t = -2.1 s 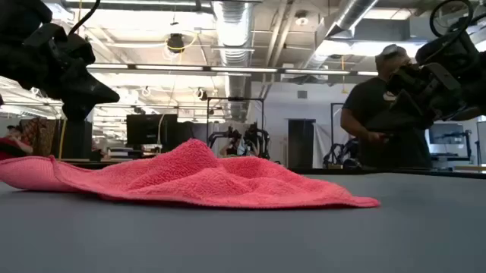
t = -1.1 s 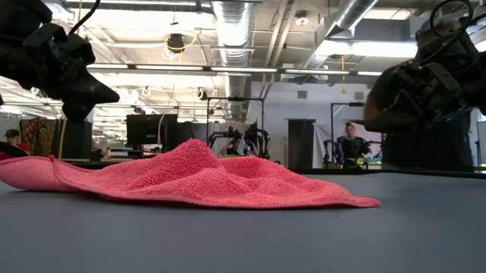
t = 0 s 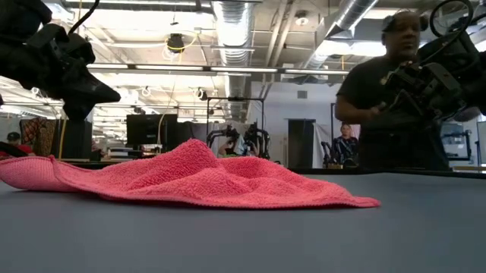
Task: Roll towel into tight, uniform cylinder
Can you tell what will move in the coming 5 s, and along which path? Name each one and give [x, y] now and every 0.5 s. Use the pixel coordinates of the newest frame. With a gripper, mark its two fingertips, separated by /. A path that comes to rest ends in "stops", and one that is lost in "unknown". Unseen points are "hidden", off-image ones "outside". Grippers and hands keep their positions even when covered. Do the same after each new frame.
pink towel: [190, 179] [190, 179] [190, 179] [190, 179] [190, 179] [190, 179] [194, 179] [194, 179] [189, 176] [163, 125] [152, 89]
left gripper: [121, 98]/[119, 96] [126, 93]/[124, 91] [121, 81]/[122, 78] [93, 79]/[100, 75] [42, 128]/[58, 123] [34, 169]/[73, 158] [33, 197]/[77, 184] [60, 186]/[71, 181] [75, 150]/[83, 145] outside outside
right gripper: [364, 127]/[366, 125] [357, 118]/[360, 116] [344, 80]/[347, 77] [319, 37]/[322, 33] [275, 76]/[277, 72] [279, 104]/[275, 101] [339, 133]/[323, 136] [366, 169]/[348, 163] [364, 205]/[354, 198] outside outside

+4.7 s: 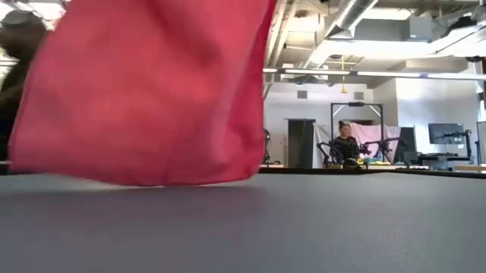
pink towel: [148, 93] [155, 87] [172, 126] [180, 160] [177, 167] [176, 170] [175, 173] [196, 175] [213, 175] stops
left gripper: outside outside [143, 105]/[146, 103] [141, 121]/[144, 120] [133, 140]/[139, 138] [122, 152]/[130, 150] [111, 164]/[122, 162] [113, 147]/[122, 146] [113, 153]/[123, 151] [110, 184]/[126, 179] [114, 184]/[128, 179]
right gripper: outside outside [257, 120]/[253, 118] [259, 116]/[255, 113] [264, 126]/[259, 122] [269, 146]/[264, 143] [273, 167]/[269, 165] [278, 156]/[274, 153] [294, 157]/[289, 155] [316, 172]/[310, 170] [318, 162]/[312, 160]

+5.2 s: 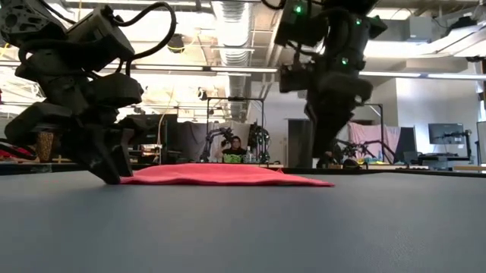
pink towel: [217, 175] [220, 175] [222, 175] [225, 169] [228, 154] [232, 160] [237, 166] [237, 169] [227, 173] stops
left gripper: [115, 184]/[128, 179] [119, 183]/[129, 179] [122, 183]/[129, 180] [119, 166]/[124, 163] [106, 124]/[111, 121] [138, 141]/[143, 138] [171, 158]/[175, 155] [172, 163]/[178, 162] [171, 161]/[176, 159] [174, 163]/[180, 161] [178, 165]/[183, 163]
right gripper: [319, 158]/[313, 156] [320, 169]/[314, 167] [322, 179]/[316, 177] [327, 164]/[321, 161] [337, 109]/[333, 106] [325, 129]/[320, 127] [312, 149]/[308, 147] [308, 154]/[303, 152] [308, 164]/[301, 163] [307, 168]/[301, 167] [307, 173]/[300, 170]

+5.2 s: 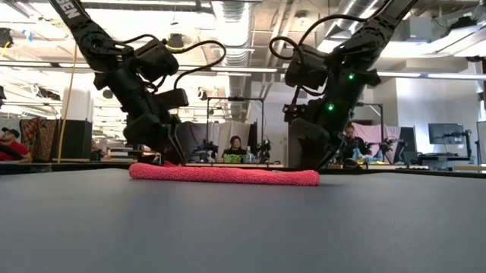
pink towel: [223, 174] [222, 174] [222, 174] [222, 174] [222, 174] [220, 172] [221, 171] [228, 173] [231, 174] [235, 174] [242, 176]
left gripper: [179, 165]/[185, 164] [172, 166]/[178, 164] [164, 167]/[172, 165] [163, 168]/[174, 165] [163, 168]/[176, 165] [169, 160]/[179, 157] [173, 156]/[182, 152] [169, 166]/[181, 160] [170, 166]/[182, 160] [170, 169]/[179, 167] [170, 161]/[179, 159]
right gripper: [307, 174]/[300, 171] [305, 174]/[298, 171] [305, 174]/[298, 171] [305, 174]/[298, 171] [305, 174]/[298, 171] [305, 174]/[298, 171] [308, 176]/[302, 173] [315, 177]/[309, 174] [318, 177]/[313, 174] [322, 177]/[318, 174] [315, 169]/[310, 166]

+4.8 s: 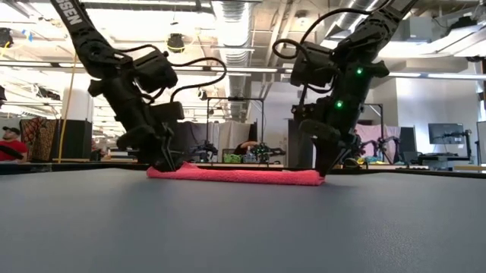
pink towel: [235, 174] [251, 177] [260, 179] [262, 179] [238, 186] stops
left gripper: [164, 172]/[175, 171] [178, 144]/[185, 143] [208, 157]/[213, 155] [229, 180]/[241, 177] [150, 148]/[157, 146] [178, 113]/[184, 109] [199, 147]/[209, 144] [200, 177]/[215, 174] stops
right gripper: [323, 177]/[318, 174] [302, 157]/[298, 154] [280, 155]/[276, 152] [300, 174]/[295, 172] [274, 158]/[270, 155] [255, 154]/[251, 151] [261, 159]/[253, 155] [256, 158]/[247, 155] [254, 162]/[246, 162] stops

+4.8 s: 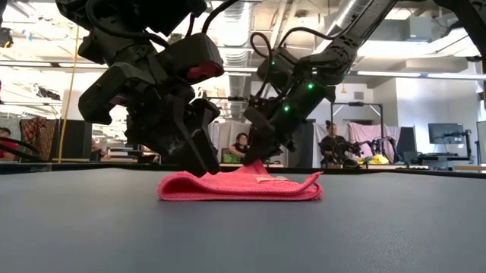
pink towel: [239, 184] [239, 185] [239, 185] [240, 185] [239, 185] [238, 185] [237, 185] [233, 187] [229, 187] stops
left gripper: [200, 177]/[216, 174] [200, 177]/[216, 174] [201, 177]/[216, 174] [201, 177]/[214, 175] [203, 170]/[214, 168] [205, 163]/[215, 160] [202, 156]/[210, 153] [180, 153]/[188, 150] [166, 144]/[172, 141] [162, 132]/[167, 128] [166, 120]/[171, 115]
right gripper: [252, 162]/[243, 164] [253, 164]/[243, 165] [251, 165]/[243, 165] [247, 163]/[240, 163] [254, 165]/[249, 165] [265, 169]/[259, 168] [273, 172]/[268, 170] [274, 173]/[269, 170] [277, 153]/[271, 149] [287, 147]/[273, 145] [305, 184]/[273, 188]

